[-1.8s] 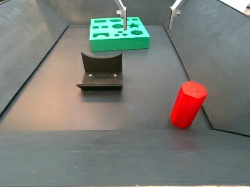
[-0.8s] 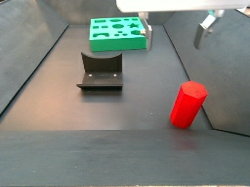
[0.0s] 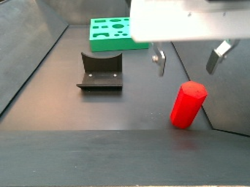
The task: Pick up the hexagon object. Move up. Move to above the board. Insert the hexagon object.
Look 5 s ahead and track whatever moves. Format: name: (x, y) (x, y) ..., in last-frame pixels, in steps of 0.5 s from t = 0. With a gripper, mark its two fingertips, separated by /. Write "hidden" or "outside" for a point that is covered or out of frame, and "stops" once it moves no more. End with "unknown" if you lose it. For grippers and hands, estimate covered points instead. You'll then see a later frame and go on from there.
red hexagonal prism: (188, 105) (188, 105) (188, 105) (190, 104) (191, 104) (192, 104) (194, 99) (200, 88) (206, 64) (217, 34) (228, 6)
gripper: (163, 75)/(206, 73) (169, 85)/(212, 83) (176, 91)/(216, 88) (173, 101)/(211, 99) (183, 102)/(199, 102) (184, 101)/(201, 101) (183, 99)/(200, 99) (191, 83)/(209, 83) (195, 62)/(216, 62) (205, 34)/(227, 35) outside

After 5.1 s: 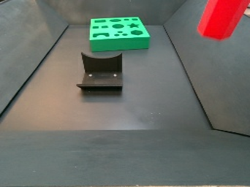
red hexagonal prism: (230, 0) (239, 0) hidden hidden hidden hidden hidden hidden hidden (140, 1) (139, 3)

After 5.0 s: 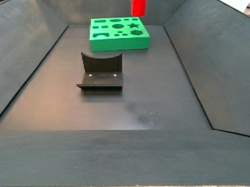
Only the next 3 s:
red hexagonal prism: (139, 3) (139, 9) (139, 13) (139, 16) (139, 19) (138, 19) (138, 21)
gripper: outside (134, 4)/(144, 3) (133, 10)/(143, 9) (133, 15)/(142, 14) (134, 16)/(143, 15) (133, 16)/(143, 15) (132, 18)/(141, 17)

